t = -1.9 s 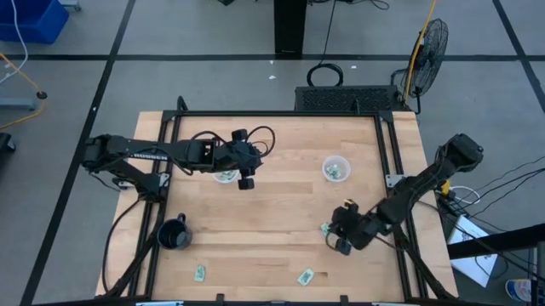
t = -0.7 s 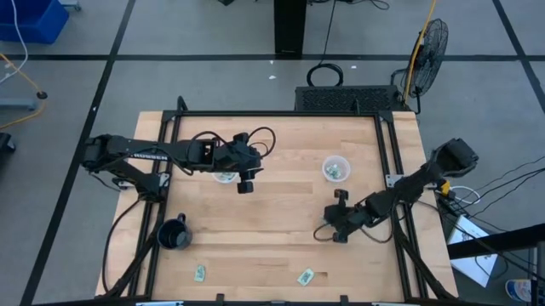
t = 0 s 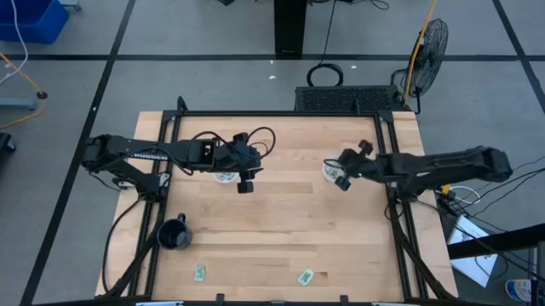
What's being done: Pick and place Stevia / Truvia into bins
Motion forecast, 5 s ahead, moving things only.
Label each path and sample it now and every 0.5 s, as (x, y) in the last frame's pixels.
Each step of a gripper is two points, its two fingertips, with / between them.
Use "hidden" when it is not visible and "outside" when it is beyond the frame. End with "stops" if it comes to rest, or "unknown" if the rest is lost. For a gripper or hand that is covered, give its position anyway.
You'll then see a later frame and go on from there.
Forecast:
green sweetener packet: (200, 273) (200, 273) (200, 273) (200, 273) hidden hidden (200, 273) (209, 255) (221, 202) (229, 172) (230, 173)
robot's left gripper: (262, 158)/(263, 168) (262, 159)/(263, 168) (261, 164)/(262, 174) (253, 216)/(249, 225) (221, 252)/(219, 261) (204, 264)/(203, 273) (203, 261)/(200, 271) (211, 252)/(211, 253) (223, 180)/(223, 181) (224, 165)/(224, 166) (224, 166)/(224, 169)
robot's right gripper: (338, 159)/(339, 159) (335, 163)/(337, 160) (330, 164)/(333, 159) (320, 177)/(322, 172) (315, 176)/(315, 170) (308, 163)/(309, 156) (301, 167)/(301, 161) (301, 165)/(302, 159) (301, 173)/(302, 167) (302, 175)/(303, 169) (307, 181)/(307, 175)

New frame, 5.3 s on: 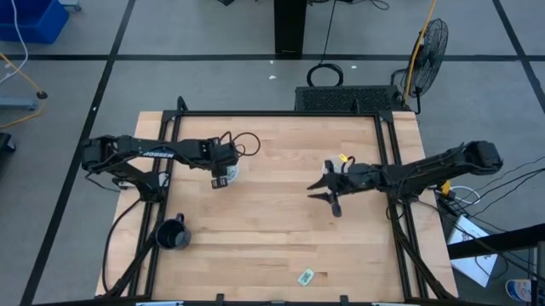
green and white sweetener packet: (306, 277) (306, 277) (306, 277) (304, 276) (305, 261) (323, 196) (336, 166) (332, 170) stops
robot's left gripper: (224, 161)/(225, 168) (245, 152)/(246, 160) (262, 159)/(263, 168) (262, 163)/(263, 171) (263, 162)/(263, 171) (267, 152)/(268, 161) (263, 139)/(266, 147) (260, 133)/(264, 140) (252, 137)/(255, 145) (203, 131)/(208, 138) (205, 153)/(206, 161)
robot's right gripper: (308, 194)/(307, 188) (306, 243)/(303, 236) (310, 279)/(306, 271) (311, 278)/(306, 268) (307, 263)/(307, 263) (326, 195)/(326, 194) (342, 164)/(343, 163) (339, 166)/(341, 162) (333, 159)/(336, 154) (348, 156)/(350, 151) (343, 170)/(344, 164)

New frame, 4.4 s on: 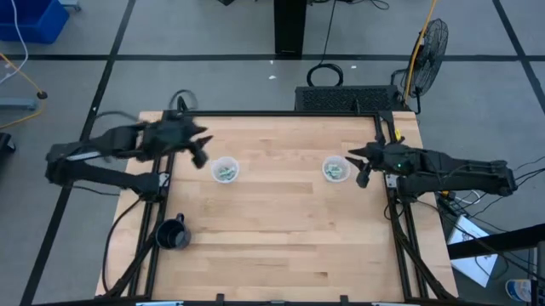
robot's left gripper: (211, 129)/(216, 136) (205, 151)/(206, 159) (194, 152)/(194, 160) (210, 161)/(210, 168) (215, 167)/(215, 174) stops
robot's right gripper: (348, 155)/(350, 150) (342, 169)/(343, 164) stops

